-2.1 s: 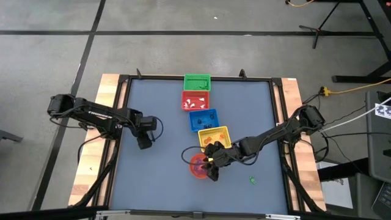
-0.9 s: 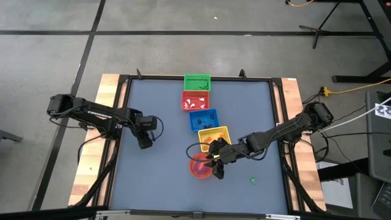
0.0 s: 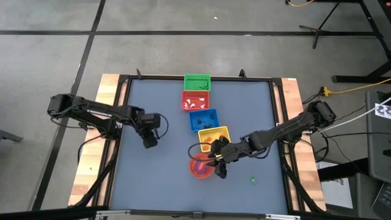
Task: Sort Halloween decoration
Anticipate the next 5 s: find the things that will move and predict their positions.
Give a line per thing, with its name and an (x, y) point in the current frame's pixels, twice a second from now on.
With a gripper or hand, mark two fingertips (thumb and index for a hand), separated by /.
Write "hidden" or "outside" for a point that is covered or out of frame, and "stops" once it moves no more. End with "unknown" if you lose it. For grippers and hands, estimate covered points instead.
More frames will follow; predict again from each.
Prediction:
orange toy pumpkin: hidden hidden hidden (210, 139) (217, 145) stops
robot's left gripper: (152, 138)/(152, 139) (180, 127)/(181, 128) (198, 125)/(198, 126) (211, 139)/(211, 140) (213, 138)/(214, 143) (213, 138)/(214, 143) (213, 138)/(214, 143) (208, 133)/(208, 139) (176, 115)/(176, 121) (157, 115)/(157, 121) (149, 114)/(149, 120)
robot's right gripper: (206, 164)/(208, 157) (218, 158)/(219, 151) (225, 156)/(226, 148) (225, 156)/(226, 148) (227, 160)/(228, 153) (236, 174)/(238, 167) (244, 183)/(247, 176) (249, 178)/(251, 172) (250, 183)/(252, 176) stops

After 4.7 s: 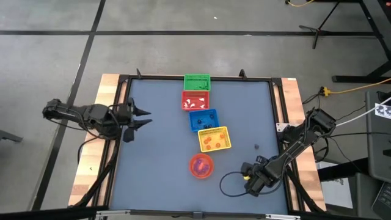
human hand: outside outside outside outside outside outside (219, 218)/(220, 215) (219, 216)/(219, 208) (219, 214)/(218, 202) outside outside
robot's right gripper: (251, 181)/(253, 175) (252, 180)/(253, 177) (251, 179)/(251, 178) (230, 173)/(230, 172) (213, 135)/(213, 134) (203, 91)/(204, 89) (199, 81)/(199, 80) (199, 77)/(199, 76) (198, 80)/(200, 75) (222, 90)/(223, 83) (236, 118)/(238, 111)

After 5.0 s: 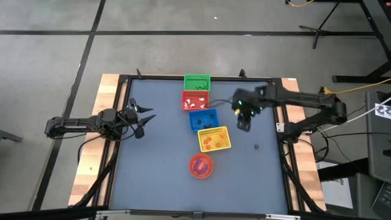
black toy decoration: (257, 147) hidden hidden hidden hidden hidden hidden hidden hidden (210, 117) (209, 118)
robot's right gripper: (236, 118)/(238, 111) (256, 145)/(259, 139) (256, 146)/(258, 140) (256, 149)/(258, 143) (255, 149)/(258, 143) (256, 147)/(257, 145) (256, 148)/(257, 145) (249, 150)/(250, 147) (225, 138)/(226, 134) (209, 121)/(210, 117) (209, 119)/(210, 116)

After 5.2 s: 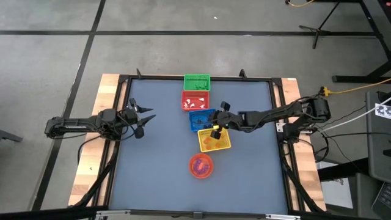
black toy decoration: (208, 119) (200, 119) stops
robot's right gripper: (208, 119)/(209, 116) (207, 121)/(210, 114) (213, 120)/(213, 117) (233, 127)/(233, 127) (238, 131)/(238, 131) (246, 127)/(246, 127) (250, 123)/(250, 123) (246, 126)/(246, 126) stops

